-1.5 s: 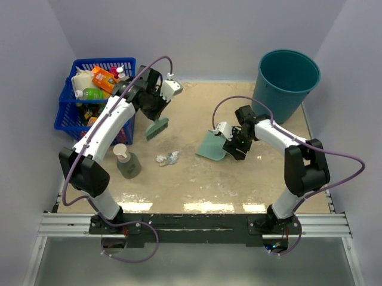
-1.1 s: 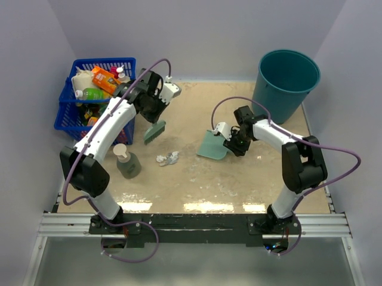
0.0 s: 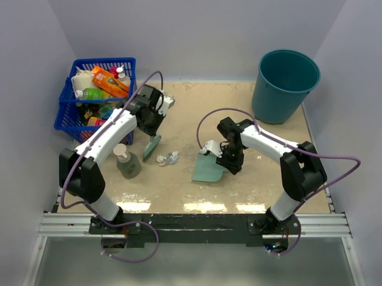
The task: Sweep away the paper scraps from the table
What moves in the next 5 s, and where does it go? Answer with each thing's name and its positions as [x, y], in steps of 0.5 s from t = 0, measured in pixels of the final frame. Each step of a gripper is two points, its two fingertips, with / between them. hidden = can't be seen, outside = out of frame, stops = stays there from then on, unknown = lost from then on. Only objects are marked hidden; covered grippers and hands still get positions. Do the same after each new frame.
green hand brush: [152, 145] [177, 152] [178, 146] [185, 150] [189, 151] [175, 127] [165, 118] [164, 113] [164, 117] [165, 121] [167, 123]
green dustpan: [213, 167] [206, 165] [206, 164] [208, 165] [209, 166] [205, 166] [203, 157] [204, 126] [203, 101] [215, 78] [244, 40]
crumpled paper scraps: [168, 159] [189, 164] [194, 165] [200, 167] [204, 170] [201, 169] [200, 159] [203, 130] [205, 108] [215, 87] [241, 51]
robot's left gripper: [154, 135]/[154, 135] [175, 140]/[176, 140] [163, 125]/[164, 126] [166, 142]/[167, 142] [184, 137]/[184, 137] [171, 110]/[172, 111] [162, 107]/[163, 107] [162, 102]/[163, 103] [162, 105]/[163, 105] [162, 110]/[163, 111] [166, 113]/[167, 113]
robot's right gripper: [234, 173]/[234, 169] [227, 171]/[228, 166] [226, 170]/[228, 165] [232, 171]/[233, 167] [232, 173]/[232, 168] [227, 174]/[228, 169] [222, 169]/[224, 164] [222, 146]/[225, 142] [221, 128]/[225, 124] [228, 102]/[232, 98] [253, 71]/[259, 68]

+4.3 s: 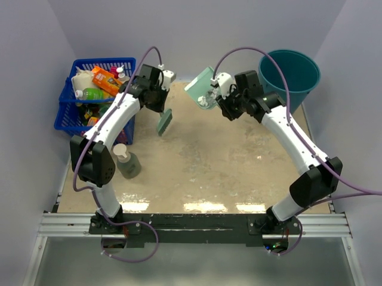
green hand brush: [164, 120] [166, 123] [169, 124] [171, 125] [172, 126] [172, 124] [171, 114] [165, 99] [187, 124] [199, 150] [198, 158]
green dustpan: [205, 91] [233, 51] [275, 32] [302, 35] [315, 42] [319, 41] [290, 32] [238, 98] [231, 157] [236, 171] [236, 172]
crumpled paper scraps: [207, 99] [232, 62] [267, 45] hidden [272, 70] hidden hidden hidden hidden hidden hidden
robot's left gripper: [162, 109]/[163, 109] [165, 112]/[166, 113] [168, 114]/[169, 114] [169, 114]/[170, 115] [170, 114]/[171, 115] [170, 115]/[171, 115] [171, 104]/[172, 105] [159, 88]/[160, 88] [183, 103]/[183, 103] [189, 139]/[189, 139] [177, 135]/[189, 138]
robot's right gripper: [224, 113]/[228, 109] [238, 77]/[244, 73] [282, 60]/[289, 58] [316, 64]/[323, 60] [331, 63]/[333, 56] [335, 63]/[338, 56] [320, 52]/[326, 46] [246, 112]/[248, 106] [252, 169]/[253, 164] [258, 181]/[259, 173] [243, 150]/[250, 132]

